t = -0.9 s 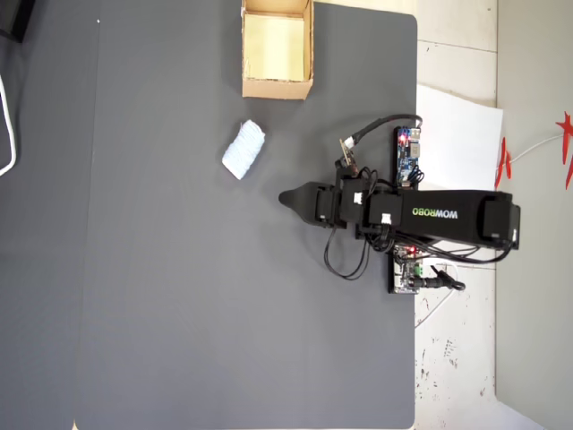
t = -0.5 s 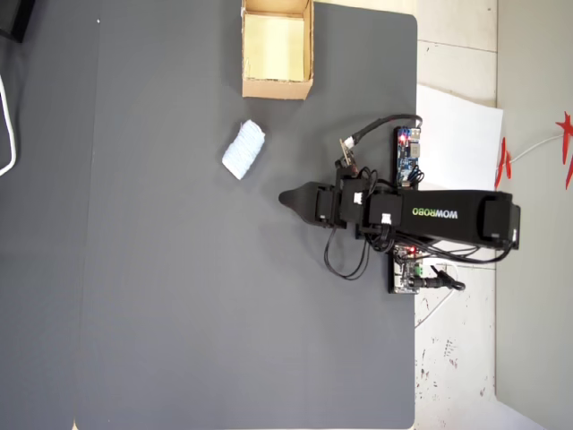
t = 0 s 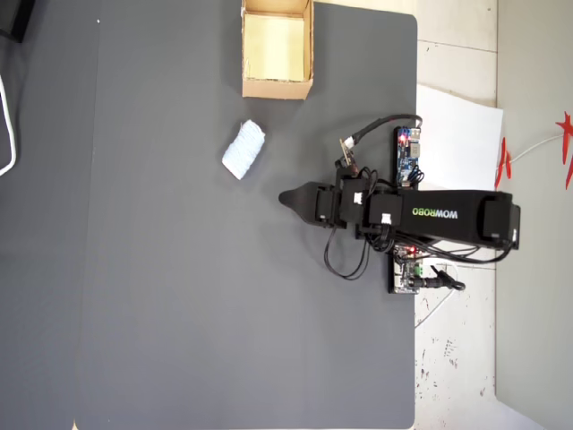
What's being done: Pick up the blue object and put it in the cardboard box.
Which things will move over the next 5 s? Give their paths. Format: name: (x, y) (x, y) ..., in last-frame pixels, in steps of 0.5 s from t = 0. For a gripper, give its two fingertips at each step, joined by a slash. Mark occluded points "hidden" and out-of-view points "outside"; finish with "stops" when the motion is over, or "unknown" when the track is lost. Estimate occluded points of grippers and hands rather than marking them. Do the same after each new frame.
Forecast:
light blue thread spool: (244, 150) (244, 150) (244, 150) (244, 150) (244, 150) (244, 150) (244, 149) (247, 145) (251, 141) (257, 126) (272, 63)
black robot gripper: (279, 198)/(282, 200) (279, 198)/(282, 200) (279, 198)/(282, 200) (279, 197)/(283, 201) (271, 187)/(283, 203) (249, 168)/(264, 189) (237, 146)/(253, 168) (238, 141)/(253, 161) (240, 136)/(254, 155) (245, 117)/(257, 137) (265, 46)/(269, 76)

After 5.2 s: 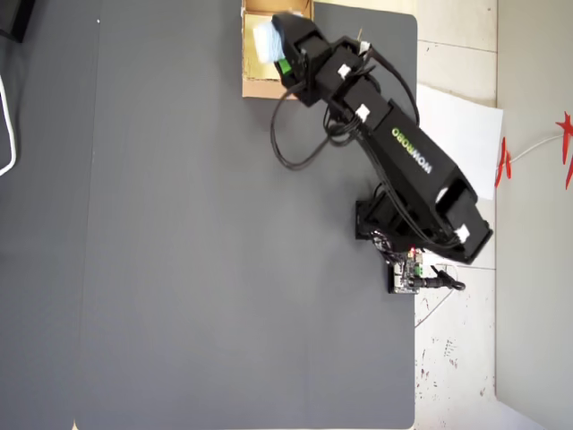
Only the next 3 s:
light blue thread spool: (278, 39) (274, 32) (278, 59) stops
black robot gripper: (273, 18)/(274, 52) (279, 2)/(278, 49) (268, 42)/(273, 78) (265, 133)/(272, 150) (269, 192)/(272, 195) (276, 212)/(279, 213) (278, 211)/(280, 212)

